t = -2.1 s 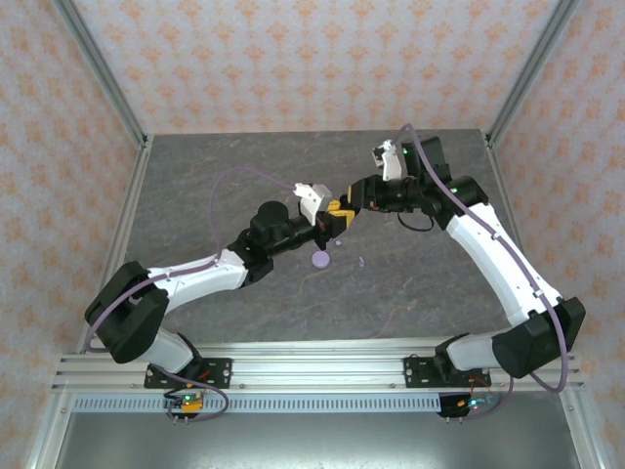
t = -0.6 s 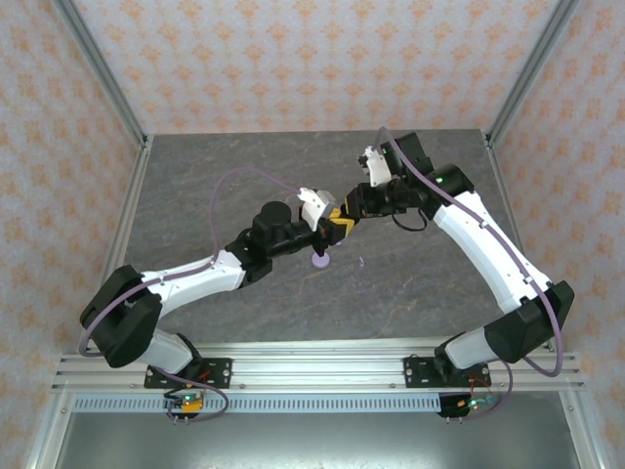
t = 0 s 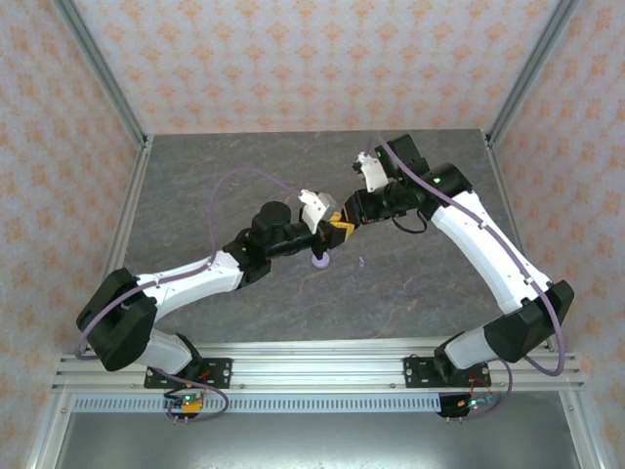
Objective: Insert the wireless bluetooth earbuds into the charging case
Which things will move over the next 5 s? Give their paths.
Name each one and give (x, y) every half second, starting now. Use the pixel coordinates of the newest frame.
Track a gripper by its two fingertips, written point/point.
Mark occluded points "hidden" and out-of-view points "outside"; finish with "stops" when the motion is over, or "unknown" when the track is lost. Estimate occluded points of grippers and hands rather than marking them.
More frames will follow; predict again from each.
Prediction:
black charging case: (349, 216) (349, 219) (353, 218) (355, 223) (355, 225) (355, 226) (351, 216) (338, 198) (327, 184) hidden hidden
robot's left gripper: (347, 220)/(350, 224) (350, 224)/(353, 229) (351, 221)/(354, 225) (352, 226)/(355, 231) (352, 229)/(354, 235) (351, 227)/(354, 232) (349, 222)/(352, 226) (328, 193)/(333, 194) (323, 184)/(327, 183) (328, 183)/(332, 182) (323, 175)/(327, 174)
robot's right gripper: (348, 214)/(354, 213) (346, 220)/(352, 218) (350, 209)/(366, 205) (367, 194)/(371, 195) (354, 203)/(358, 203) (349, 209)/(353, 209) (352, 209)/(358, 209) (393, 202)/(400, 204) (396, 228)/(403, 230) (394, 239)/(401, 241) (393, 241)/(400, 243)

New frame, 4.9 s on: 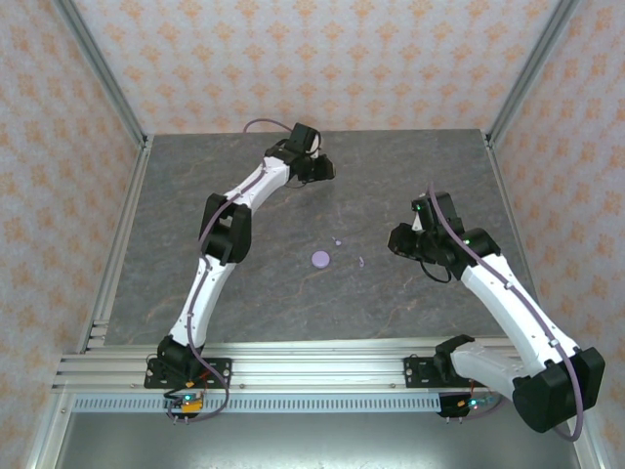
robot's left gripper: (325, 174)/(329, 173) (318, 178)/(323, 176) (308, 180)/(324, 177) (278, 186)/(296, 185) (285, 241)/(296, 242) (294, 249)/(299, 249) (305, 258)/(308, 257) (304, 261)/(308, 261) (295, 254)/(303, 252) (300, 253)/(311, 250) (303, 259)/(315, 254)
robot's right gripper: (393, 241)/(400, 243) (393, 241)/(400, 244) (393, 243)/(401, 245) (386, 244)/(395, 246) (352, 257)/(360, 259) (335, 259)/(338, 260) (330, 253)/(332, 254) (330, 252)/(332, 253) (338, 246)/(344, 248) (331, 255)/(337, 258) (327, 257)/(333, 261)

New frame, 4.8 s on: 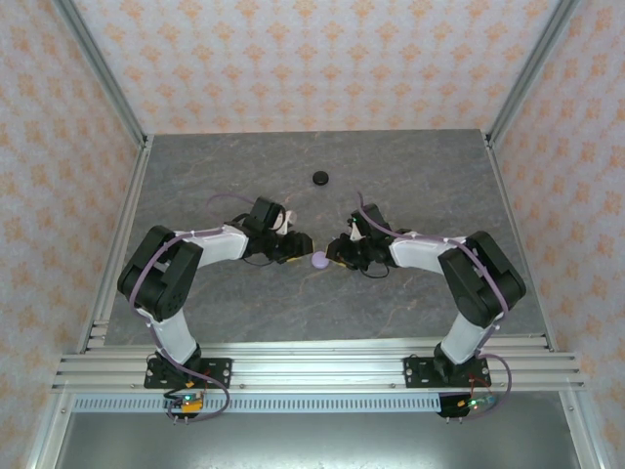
purple charging case: (320, 260) (319, 260) (319, 260) (318, 259) (317, 257) (318, 248) (318, 233) (320, 225) stops
robot's left gripper: (301, 255)/(313, 251) (305, 260)/(316, 256) (311, 262)/(321, 259) (312, 261)/(322, 257) (317, 258)/(324, 254) (315, 256)/(319, 254) (317, 232)/(320, 230) (318, 223)/(320, 222) (319, 224)/(320, 224) stops
robot's right gripper: (328, 256)/(334, 259) (326, 257)/(331, 260) (326, 257)/(329, 259) (326, 257)/(329, 258) (326, 257)/(329, 259) (329, 255)/(334, 257) (337, 231)/(346, 235) (330, 225)/(337, 226) (328, 225)/(332, 226) stops

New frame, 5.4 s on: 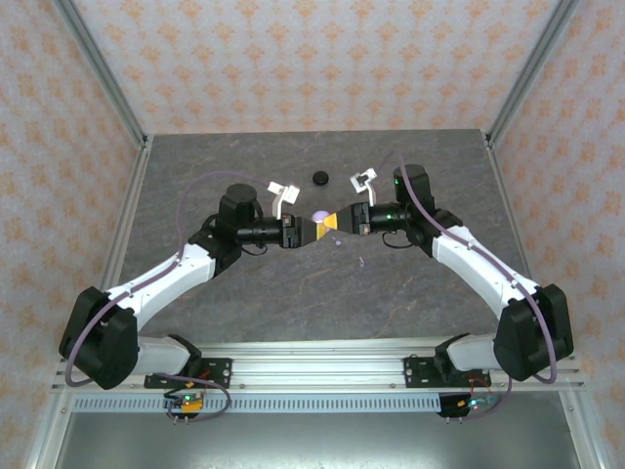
robot's left gripper: (318, 228)/(325, 230) (320, 231)/(325, 233) (322, 234)/(324, 235) (319, 234)/(321, 235) (320, 236)/(323, 237) (326, 237)/(328, 238) (326, 237)/(328, 238) (326, 237)/(329, 239) (327, 237)/(329, 238) (325, 231)/(328, 234) (327, 230)/(329, 236)
robot's right gripper: (327, 223)/(329, 223) (327, 226)/(329, 226) (326, 229)/(328, 229) (331, 224)/(336, 223) (331, 223)/(336, 222) (330, 230)/(334, 229) (331, 230)/(333, 229) (331, 231)/(333, 230) (330, 231)/(332, 231) (337, 229)/(345, 226) (333, 237)/(343, 232)

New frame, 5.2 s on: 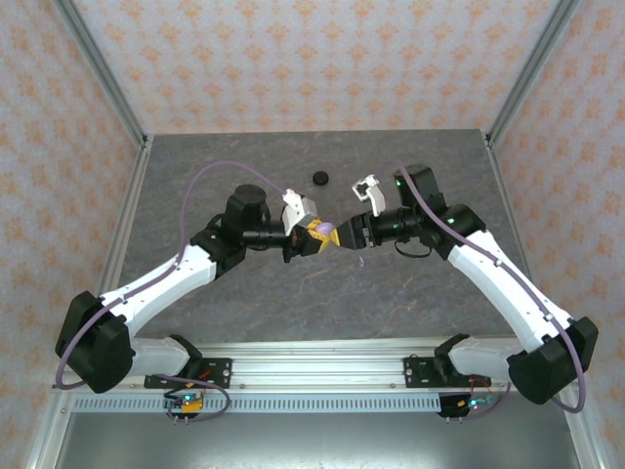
robot's left gripper: (329, 233)/(330, 239) (330, 237)/(331, 243) (336, 237)/(337, 242) (335, 242)/(336, 246) (333, 227)/(337, 239) (331, 220)/(336, 234) (332, 223)/(337, 236) (335, 229)/(337, 239) stops
robot's right gripper: (333, 237)/(343, 232) (331, 235)/(342, 230) (336, 232)/(345, 225) (334, 237)/(339, 231) (337, 228)/(339, 226) (341, 223)/(344, 221) (340, 224)/(342, 222) (339, 226)/(342, 224) (339, 229)/(343, 225) (341, 226)/(352, 219) (340, 227)/(351, 220)

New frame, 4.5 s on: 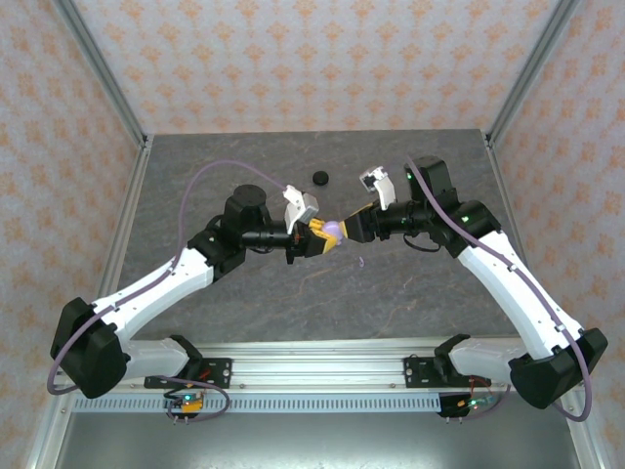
purple charging case: (332, 232) (331, 228) (329, 225) (326, 220) (320, 214) stops
robot's left gripper: (334, 234)/(335, 238) (334, 230)/(336, 234) (332, 235)/(334, 240) (328, 225)/(330, 230) (322, 218)/(325, 222) stops
robot's right gripper: (341, 226)/(352, 219) (340, 227)/(351, 220) (341, 217)/(353, 212) (372, 199)/(389, 198) (367, 254)/(374, 254) (353, 273)/(356, 273) (361, 271)/(362, 271) (370, 259)/(370, 259) (364, 252)/(365, 252) (361, 245)/(367, 245) (353, 251)/(364, 247)

